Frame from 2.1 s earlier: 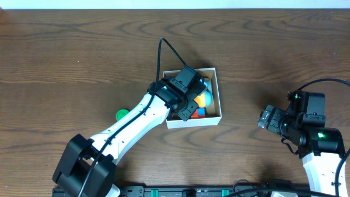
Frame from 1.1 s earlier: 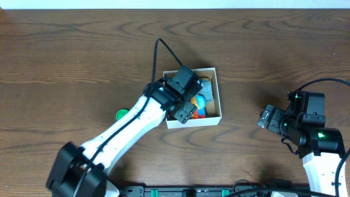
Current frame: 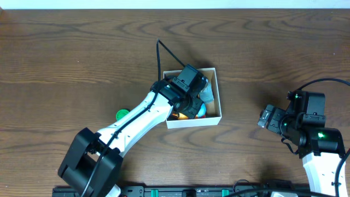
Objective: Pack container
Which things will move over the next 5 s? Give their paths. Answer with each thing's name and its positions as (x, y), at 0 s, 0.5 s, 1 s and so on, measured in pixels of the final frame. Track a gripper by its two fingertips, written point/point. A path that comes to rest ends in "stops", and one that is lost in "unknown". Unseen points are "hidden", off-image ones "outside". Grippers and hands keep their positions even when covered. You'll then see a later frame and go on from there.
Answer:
green round ridged toy: (123, 116) (123, 116) (123, 116) (123, 116) (123, 116) (123, 116) (124, 116) (126, 116) (125, 116) (127, 104) hidden
robot's left gripper: (192, 106)/(195, 108) (191, 101)/(194, 103) (113, 86)/(143, 84) (106, 111)/(131, 101) (112, 118)/(136, 109) (114, 121)/(137, 112) (118, 120)/(135, 114) (120, 119)/(132, 115) (120, 120)/(132, 116) (137, 89)/(150, 88) (173, 94)/(186, 99)

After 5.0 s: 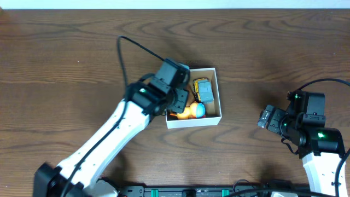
robot's left gripper: (173, 94)/(186, 99) (173, 99)/(189, 106) (169, 96)/(185, 102) (138, 76)/(158, 79) (117, 75)/(139, 74) (92, 76)/(120, 70) (90, 77)/(119, 71) (77, 92)/(109, 85) (88, 117)/(117, 111) stops
robot's right gripper: (262, 114)/(288, 124) (262, 114)/(288, 124) (262, 113)/(288, 124) (262, 114)/(288, 124) (259, 92)/(285, 100) (253, 70)/(282, 73) (258, 71)/(289, 74) (279, 94)/(313, 101) (276, 118)/(307, 126) stops

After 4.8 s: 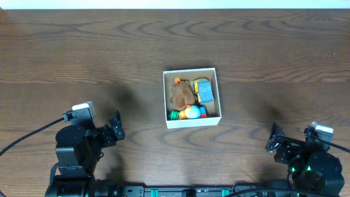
robot's left gripper: (88, 117)/(118, 112) (88, 117)/(118, 112) (88, 117)/(118, 112) (88, 117)/(118, 112) (88, 117)/(118, 112) (88, 117)/(118, 112) (88, 117)/(118, 112) (88, 117)/(118, 112) (87, 122)/(117, 117) (90, 119)/(119, 118) (88, 110)/(119, 109)
robot's right gripper: (275, 124)/(306, 132) (278, 118)/(309, 126) (277, 120)/(310, 124) (267, 112)/(299, 113) (260, 107)/(291, 106) (257, 110)/(286, 110) stops

